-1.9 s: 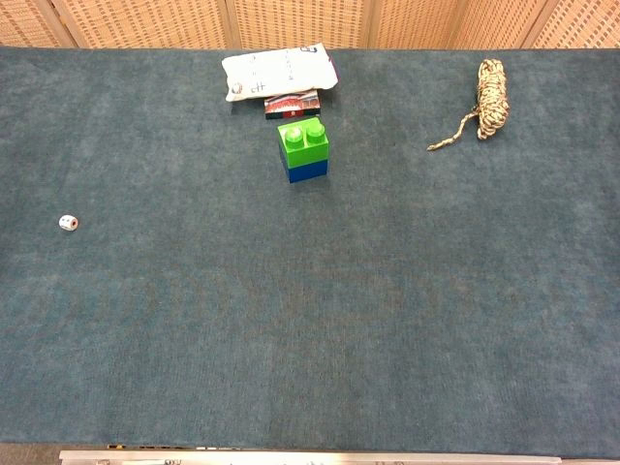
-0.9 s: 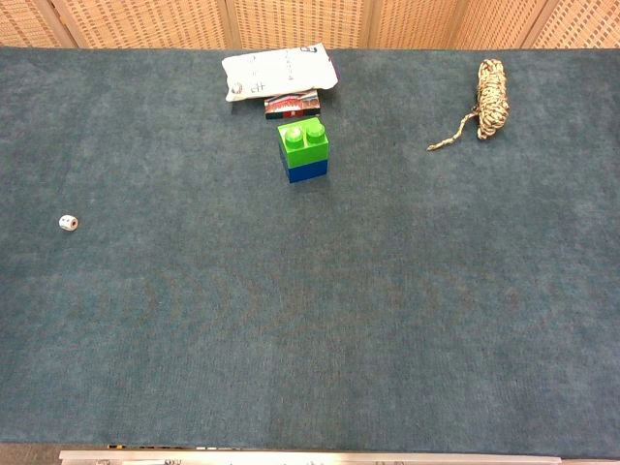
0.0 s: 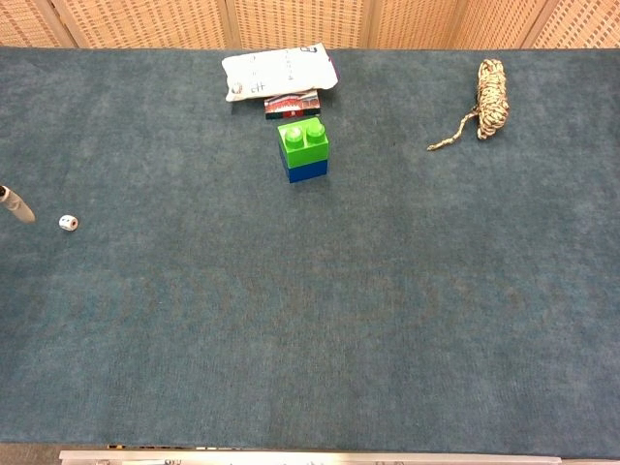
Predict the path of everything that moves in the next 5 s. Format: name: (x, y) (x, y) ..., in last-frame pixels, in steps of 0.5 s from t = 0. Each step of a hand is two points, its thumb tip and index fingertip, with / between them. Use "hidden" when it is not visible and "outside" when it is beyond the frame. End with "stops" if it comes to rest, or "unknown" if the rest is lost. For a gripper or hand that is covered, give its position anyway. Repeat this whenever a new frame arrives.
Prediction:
five-fingered robot hand: (0, 211)/(32, 220) (5, 224)/(51, 232) (23, 227)/(68, 232) (24, 228)/(65, 233) (25, 228)/(65, 235) (27, 227)/(67, 234) (28, 224)/(67, 230) (29, 217)/(68, 224) (33, 205)/(72, 213) (34, 214)/(73, 221) (39, 218)/(76, 224)

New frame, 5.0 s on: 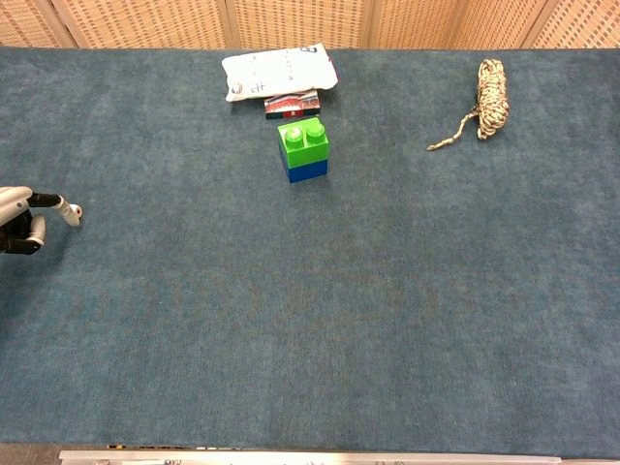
small white die: (74, 212) (73, 211) (73, 204) (75, 203) (77, 201) (77, 199) (78, 195) (80, 192) (81, 191) stops
five-fingered robot hand: (39, 218)/(76, 224) (39, 213)/(75, 220) (35, 201)/(71, 209) (35, 203)/(71, 210) (37, 202)/(72, 210) (37, 197)/(72, 204) (36, 187)/(70, 194) (35, 186)/(69, 193) (40, 193)/(73, 200) (46, 193)/(78, 201) (51, 185)/(83, 193)

